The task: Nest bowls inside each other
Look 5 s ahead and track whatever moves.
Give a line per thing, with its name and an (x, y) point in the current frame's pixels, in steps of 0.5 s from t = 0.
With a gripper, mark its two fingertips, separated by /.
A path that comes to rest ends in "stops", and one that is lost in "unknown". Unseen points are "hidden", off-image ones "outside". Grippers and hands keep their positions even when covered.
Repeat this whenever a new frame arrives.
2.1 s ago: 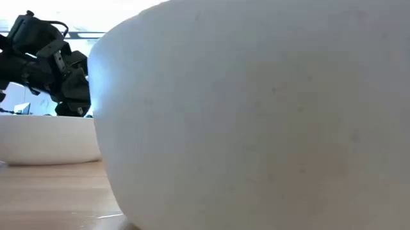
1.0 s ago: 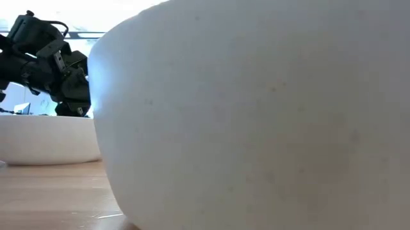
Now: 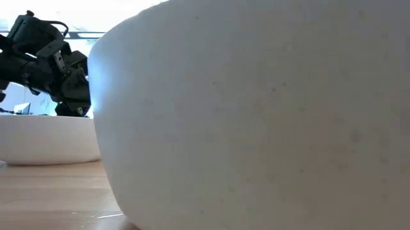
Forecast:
black robot gripper: (102, 112)/(108, 86) (90, 62)/(94, 48) (70, 26)/(73, 19) outside outside outside outside outside (144, 37)/(147, 31) stops

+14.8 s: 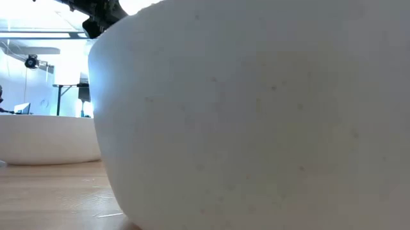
black robot gripper: (142, 40)/(145, 33) (141, 42)/(144, 35) (141, 43)/(144, 37) (142, 42)/(145, 35) (138, 43)/(141, 36) (136, 43)/(139, 37) (135, 43)/(138, 37) (134, 43)/(138, 37) (134, 43)/(137, 36) (134, 42)/(137, 36) (135, 48)/(139, 42)

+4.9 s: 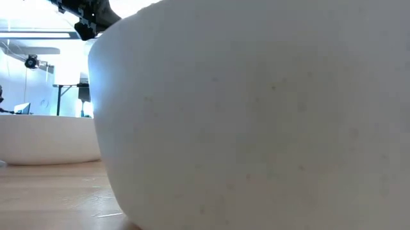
black robot gripper: (134, 42)/(137, 36) (138, 73)/(144, 67) (156, 81)/(168, 75) (173, 89)/(187, 85) (182, 95)/(198, 92) (161, 92)/(177, 87) (146, 89)/(162, 83) (153, 86)/(174, 83) (160, 83)/(186, 83) (163, 102)/(186, 102) (168, 108)/(188, 108)

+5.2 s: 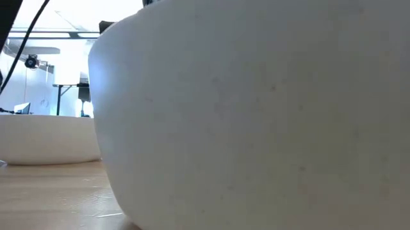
white bowl: (53, 140) (53, 140) (53, 140) (53, 140) (53, 140) (53, 140) (58, 131) (73, 109) hidden hidden hidden
black robot gripper: (170, 109)/(189, 109) (176, 112)/(202, 112) (163, 73)/(192, 73) (129, 97)/(152, 95) (114, 112)/(132, 109) (103, 124)/(116, 122) (102, 122)/(110, 121) (113, 99)/(120, 98) (167, 85)/(173, 84) outside outside

